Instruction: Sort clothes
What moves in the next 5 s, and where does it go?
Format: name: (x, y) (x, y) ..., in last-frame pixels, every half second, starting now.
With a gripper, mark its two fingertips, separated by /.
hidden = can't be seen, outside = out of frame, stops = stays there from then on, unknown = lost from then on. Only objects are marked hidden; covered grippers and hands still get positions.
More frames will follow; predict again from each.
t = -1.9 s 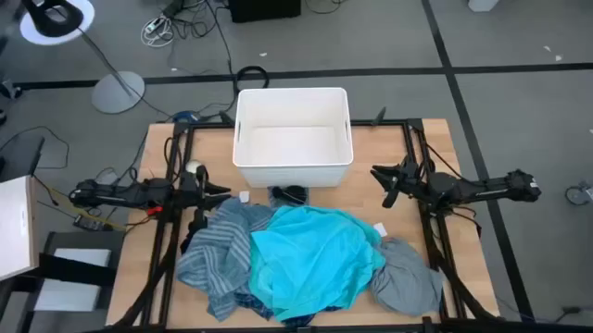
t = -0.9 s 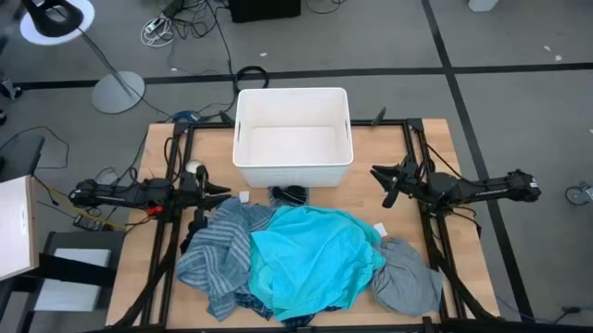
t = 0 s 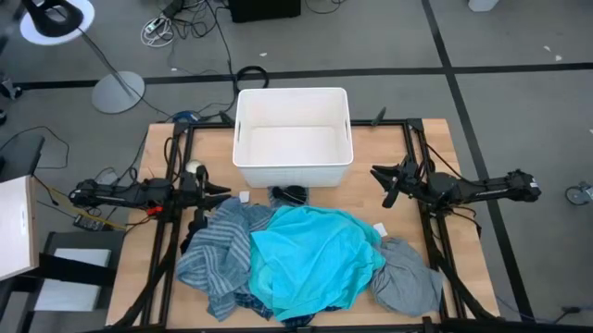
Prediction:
robot's right gripper: (370, 170)/(372, 166) (370, 170)/(372, 166) (370, 170)/(372, 166) (370, 170)/(372, 166) (370, 170)/(372, 166) (370, 170)/(372, 166) (372, 168)/(373, 164) (373, 175)/(373, 170) (360, 181)/(360, 175) (355, 201)/(355, 196) (347, 231)/(347, 221)

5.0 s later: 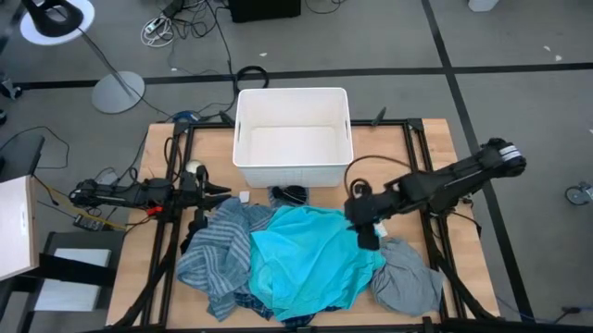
turquoise shirt: (313, 261) (312, 260) (312, 260) (307, 243) (293, 179) (286, 124) (288, 110) (293, 142) stops
robot's right gripper: (347, 231)/(347, 221) (329, 256)/(326, 237) (323, 249)/(323, 247) (319, 219)/(318, 218) (304, 150)/(304, 149) (308, 36)/(308, 36) (287, 61)/(287, 60) (303, 114)/(306, 107) (345, 132)/(349, 121) (385, 156)/(390, 145) (387, 190)/(393, 180)

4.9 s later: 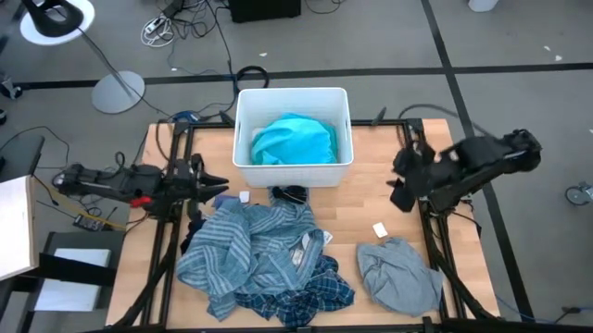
robot's left gripper: (232, 182)/(232, 187) (278, 196)/(279, 202) (298, 199)/(299, 203) (298, 202)/(298, 202) (305, 201)/(305, 201) (303, 200)/(305, 203) (297, 198)/(302, 200) (296, 197)/(306, 201) (288, 196)/(296, 199) (295, 205)/(295, 206) (327, 194)/(327, 194)
robot's right gripper: (387, 184)/(393, 173) (375, 212)/(381, 202) (364, 228)/(367, 218) (362, 239)/(364, 228) stops

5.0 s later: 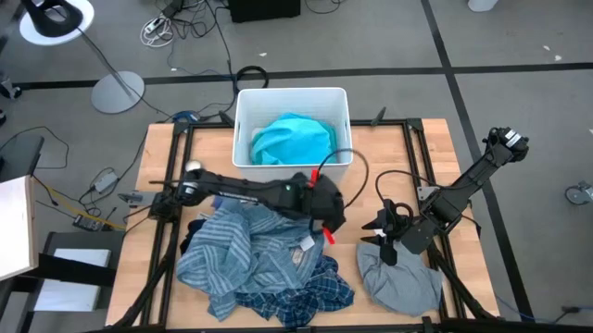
gray garment: (399, 277) (399, 277) (399, 277) (399, 277) (399, 277) (399, 277) (399, 277) (398, 277) (393, 274) (362, 246) (317, 181)
robot's left gripper: (327, 194)/(327, 194) (320, 137)/(320, 137) (311, 120)/(314, 123) (309, 147)/(313, 155) (316, 205)/(318, 214) (318, 242)/(319, 252) (315, 251)/(315, 260) (284, 228)/(285, 236) stops
robot's right gripper: (362, 239)/(363, 229) (362, 240)/(363, 230) (362, 240)/(363, 230) (362, 240)/(363, 230) (362, 241)/(363, 231) (362, 244)/(363, 234) (375, 255)/(376, 247) (392, 257)/(395, 250) (379, 261)/(380, 258) (357, 233)/(357, 232) (322, 160)/(322, 159)

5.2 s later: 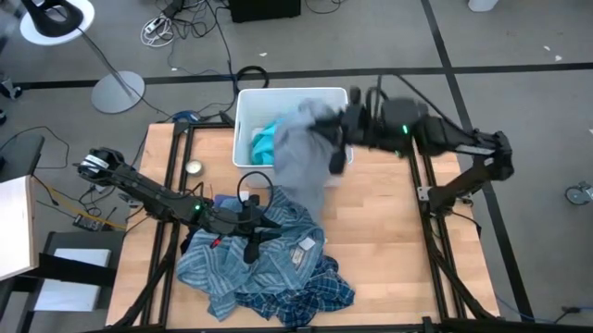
gray garment: (303, 155) (278, 95) (291, 131) (293, 148) (293, 148) (292, 149) (289, 150) (291, 149) (298, 146) (305, 142) (305, 142)
robot's right gripper: (306, 121)/(306, 121) (292, 39)/(293, 39) (297, 104)/(298, 102) (301, 148)/(304, 142) (293, 132)/(297, 123) (287, 156)/(289, 149) (281, 150)/(286, 145) (287, 150)/(291, 143) (317, 137)/(319, 128) (313, 119)/(317, 110) (319, 135)/(323, 127)

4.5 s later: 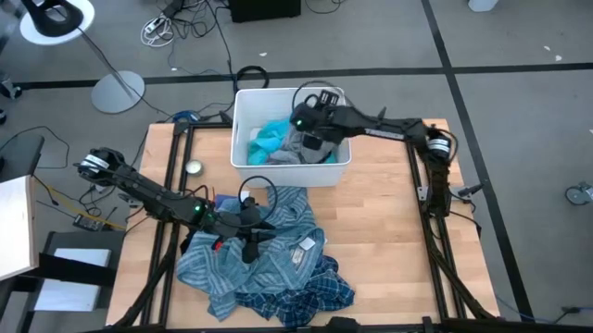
robot's left gripper: (275, 228)/(276, 236) (276, 228)/(277, 236) (280, 226)/(280, 234) (282, 222)/(282, 230) (239, 218)/(242, 226) (233, 229)/(235, 234) (270, 230)/(270, 230) (282, 212)/(282, 212) (293, 206)/(293, 206) (299, 196)/(299, 196) (269, 196)/(269, 196)
robot's right gripper: (313, 119)/(317, 110) (319, 135)/(323, 127) (372, 176)/(375, 167) (370, 216)/(371, 207) (359, 226)/(359, 218) (358, 226)/(358, 218) (357, 226)/(357, 218) (345, 224)/(343, 213) (301, 231)/(300, 214) (249, 248)/(245, 226) (258, 249)/(258, 249)

